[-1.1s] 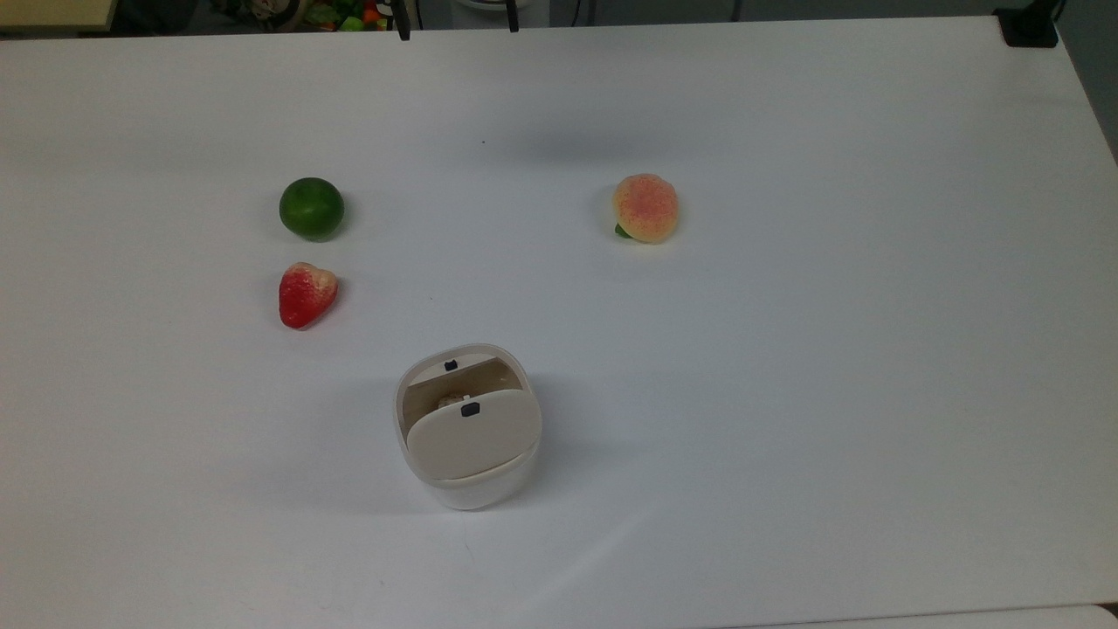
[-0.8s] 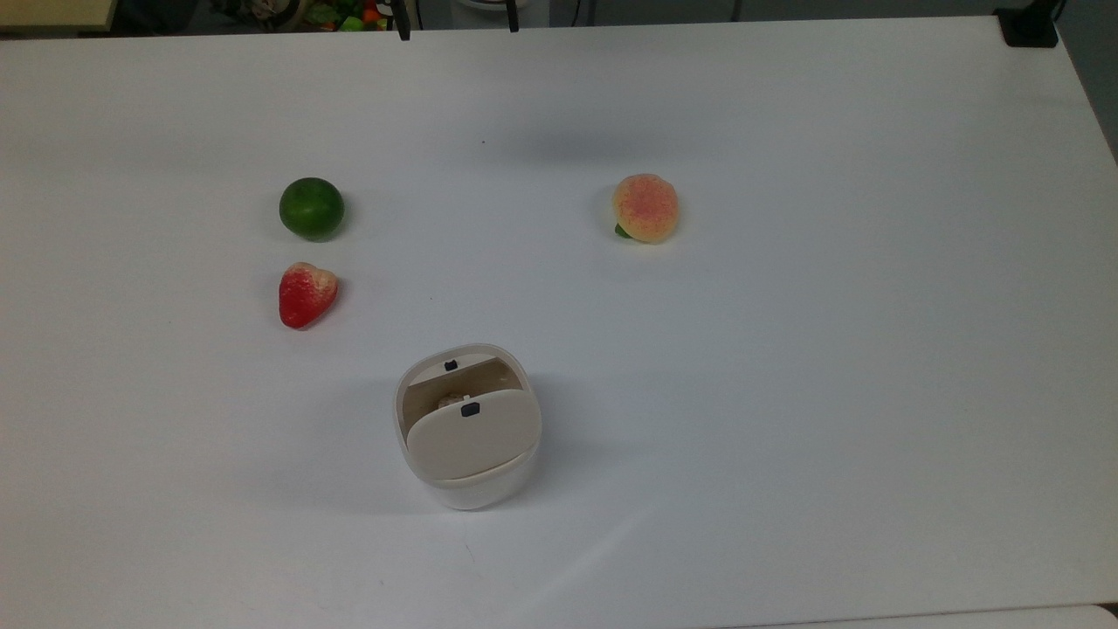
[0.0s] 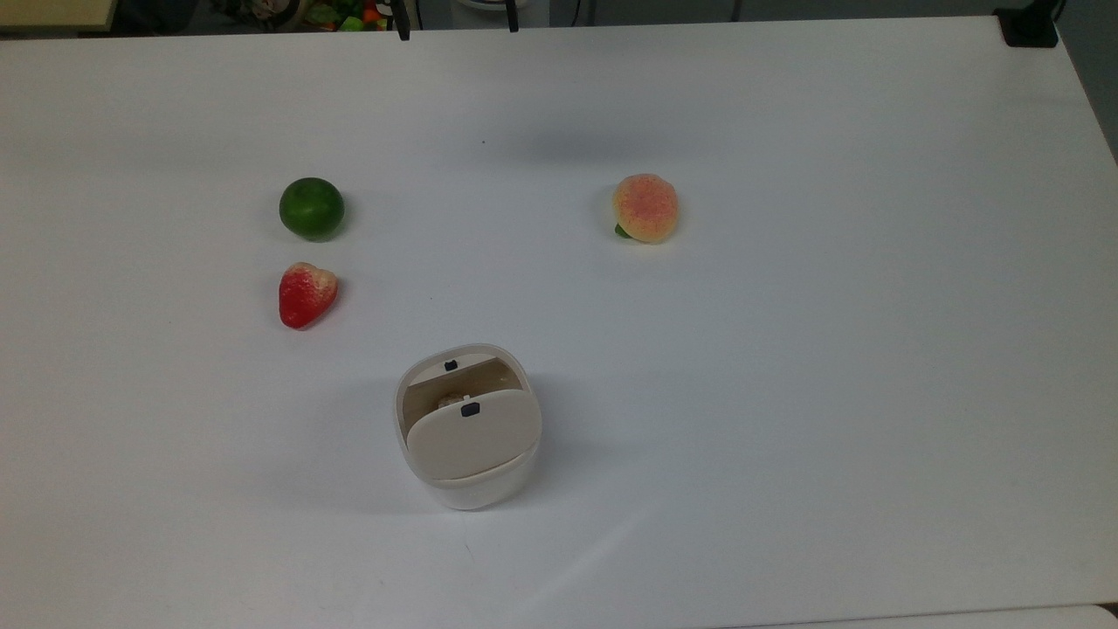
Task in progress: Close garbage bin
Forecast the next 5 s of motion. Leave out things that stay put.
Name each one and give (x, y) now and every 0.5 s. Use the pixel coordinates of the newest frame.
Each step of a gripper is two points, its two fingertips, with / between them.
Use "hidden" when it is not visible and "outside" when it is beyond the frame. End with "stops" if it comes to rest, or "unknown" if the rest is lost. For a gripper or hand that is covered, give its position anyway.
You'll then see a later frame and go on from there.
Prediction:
gripper: (411, 38)/(510, 30) (417, 44)/(503, 36) (439, 53)/(483, 50) (457, 57)/(465, 56) (470, 78)/(472, 78) (461, 125)/(464, 125) (444, 187)/(446, 187) (418, 270)/(421, 270) (431, 359)/(434, 359) (456, 405)/(459, 405) (463, 422)/(466, 422)

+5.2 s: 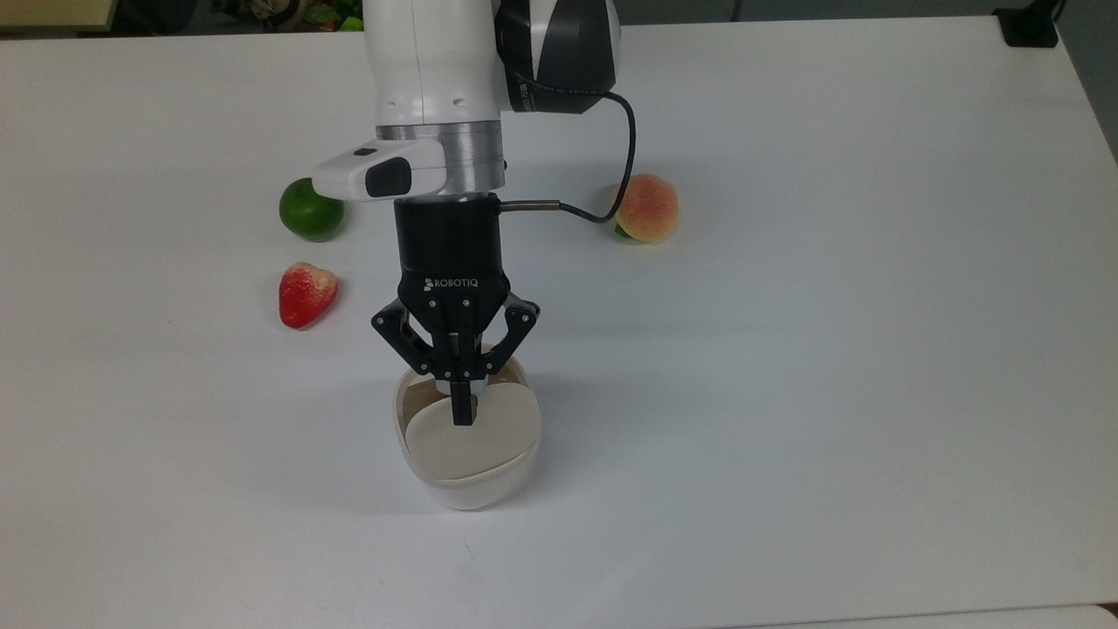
white garbage bin lid: (472, 432) (470, 423) (467, 415) stops
gripper: (465, 425)/(467, 425) (466, 424)/(468, 424) (460, 395)/(462, 395) (454, 382)/(456, 382) (452, 380)/(454, 380) (452, 379)/(454, 379) (450, 353)/(453, 353) (430, 216)/(466, 217) (397, 75)/(497, 75) outside outside

